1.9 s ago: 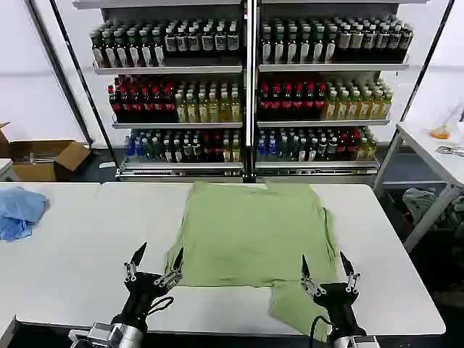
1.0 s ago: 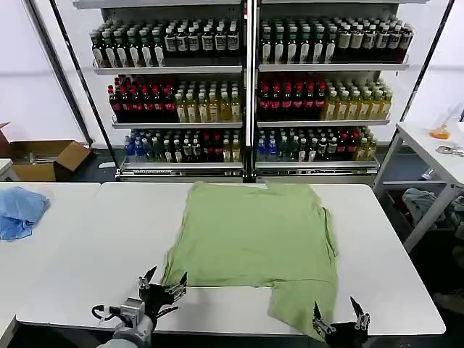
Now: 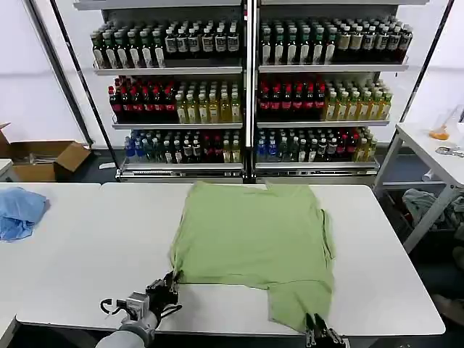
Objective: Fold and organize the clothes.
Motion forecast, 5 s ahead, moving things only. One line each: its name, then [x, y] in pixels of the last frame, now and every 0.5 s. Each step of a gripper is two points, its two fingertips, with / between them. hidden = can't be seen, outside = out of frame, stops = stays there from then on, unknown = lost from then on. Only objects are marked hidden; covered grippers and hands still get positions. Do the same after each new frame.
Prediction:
green shirt: [258, 243] [258, 244] [256, 236] [255, 229] [254, 226] [253, 224] [253, 224] [253, 224] [253, 225] [254, 230] [256, 249]
robot's left gripper: [179, 276]/[180, 276] [180, 271]/[180, 271] [180, 258]/[181, 258] [183, 247]/[184, 247] [188, 237]/[188, 237] [176, 233]/[199, 238] [171, 239]/[194, 243] [181, 243]/[182, 243] [184, 246]/[184, 246] [182, 253]/[183, 253] [179, 273]/[180, 274]
robot's right gripper: [310, 321]/[310, 321] [316, 305]/[316, 305] [330, 271]/[330, 271] [325, 245]/[325, 245] [317, 232]/[317, 232] [300, 235]/[325, 229] [312, 241]/[338, 237] [324, 253]/[324, 253] [319, 258]/[319, 258] [324, 264]/[324, 264] [330, 281]/[330, 281]

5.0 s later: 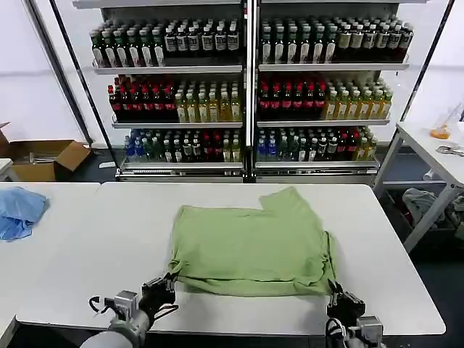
green shirt: [256, 249] [255, 261] [254, 262] [254, 262] [254, 262] [254, 262] [252, 262] [252, 262] [252, 262] [253, 269] [254, 275]
robot's left gripper: [179, 273]/[180, 274] [153, 278]/[180, 284] [151, 247]/[176, 251] [161, 217]/[184, 220] [171, 211]/[192, 214] [185, 216]/[186, 216] [185, 221]/[186, 221] [186, 217]/[187, 218] [185, 215]/[186, 215] [183, 225]/[183, 225] [183, 244]/[184, 244]
robot's right gripper: [330, 281]/[330, 281] [324, 284]/[354, 280] [314, 249]/[341, 244] [303, 215]/[327, 212] [292, 200]/[313, 199] [293, 201]/[293, 201] [288, 206]/[288, 206] [289, 199]/[289, 199] [301, 196]/[301, 196] [312, 213]/[312, 213] [320, 236]/[320, 236]

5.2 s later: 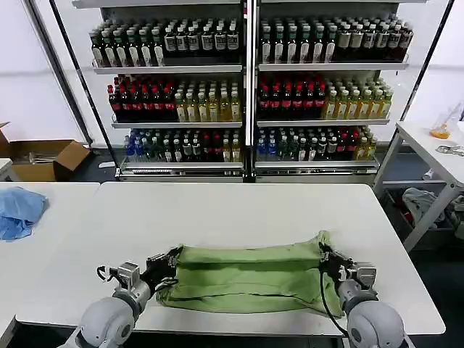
green shirt: [254, 278] [254, 278] [254, 278] [254, 278] [253, 278] [229, 272] [188, 265] [171, 261] [189, 263] [194, 265] [194, 265]
robot's left gripper: [173, 244]/[195, 250] [167, 244]/[190, 248] [168, 255]/[193, 256] [167, 263]/[192, 264] [182, 271]/[183, 271] [171, 271]/[172, 271] [111, 245]/[112, 245] [114, 223]/[114, 223] [171, 227]/[172, 227] [203, 233]/[224, 234] [201, 231]/[222, 233]
robot's right gripper: [306, 242]/[331, 242] [308, 248]/[333, 246] [312, 256]/[339, 255] [314, 258]/[341, 257] [315, 259]/[343, 258] [317, 257]/[344, 256] [314, 255]/[341, 254] [313, 259]/[340, 257] [316, 260]/[342, 258] [316, 257]/[343, 256] [314, 255]/[340, 253]

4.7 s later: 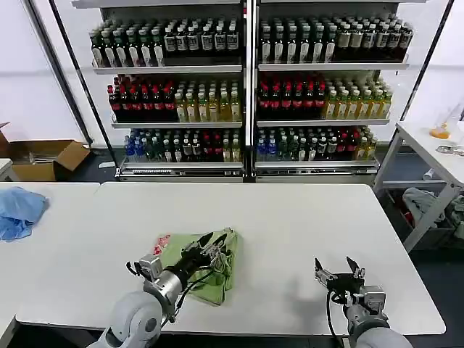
green shirt: [194, 265] [194, 265] [194, 265] [194, 265] [203, 266] [211, 266] [201, 262] [117, 241] [140, 236] [208, 245] [223, 249]
robot's left gripper: [211, 233]/[232, 235] [179, 233]/[201, 235] [154, 249]/[178, 250] [156, 254]/[178, 251] [179, 254]/[179, 254] [180, 250]/[180, 250] [166, 240]/[167, 240] [92, 204]/[92, 203] [167, 217]/[167, 217] [243, 223]/[264, 225] [261, 216]/[283, 221]
robot's right gripper: [316, 255]/[342, 254] [313, 255]/[339, 254] [314, 255]/[341, 254] [316, 256]/[343, 255] [317, 257]/[344, 256] [318, 256]/[345, 256] [322, 255]/[349, 255] [320, 251]/[348, 250] [327, 253]/[355, 253] [331, 254]/[360, 255] [329, 248]/[358, 248]

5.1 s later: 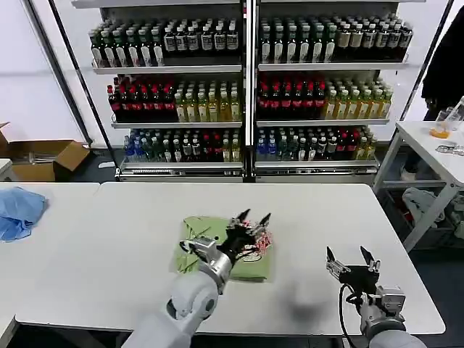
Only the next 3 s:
green shirt: [224, 249] [224, 249] [224, 249] [233, 247] [247, 242] [252, 242] [255, 241]
robot's left gripper: [251, 210]/[274, 215] [164, 203]/[189, 205] [131, 210]/[158, 211] [123, 212]/[152, 213] [126, 212]/[154, 213] [133, 212]/[161, 213] [141, 218]/[169, 220]
robot's right gripper: [328, 244]/[356, 244] [282, 236]/[306, 235] [259, 237]/[259, 237] [263, 236]/[263, 236] [277, 227]/[299, 228] [301, 221]/[326, 218] [321, 226]/[351, 223]

